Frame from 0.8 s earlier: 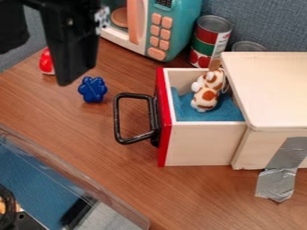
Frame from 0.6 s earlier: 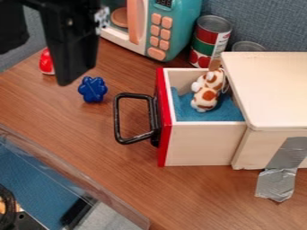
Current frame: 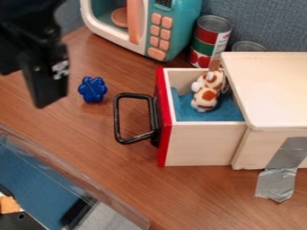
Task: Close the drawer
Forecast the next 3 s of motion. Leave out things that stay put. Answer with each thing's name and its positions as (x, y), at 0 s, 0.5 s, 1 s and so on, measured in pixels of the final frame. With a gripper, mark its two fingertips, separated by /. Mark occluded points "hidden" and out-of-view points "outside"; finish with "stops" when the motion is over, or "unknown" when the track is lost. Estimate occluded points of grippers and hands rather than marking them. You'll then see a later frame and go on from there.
wooden drawer with red front: (196, 118) (196, 118) (196, 118) (196, 118) (196, 118) (205, 118) (228, 118)
brown and white plush toy: (208, 90) (208, 90) (208, 90) (208, 90) (208, 90) (211, 91) (221, 91)
black robot gripper: (51, 102)/(11, 70) (41, 111)/(34, 76) (47, 128)/(48, 93) (65, 129)/(69, 95) (84, 137)/(90, 103) (108, 148)/(113, 115) (131, 140)/(134, 109)

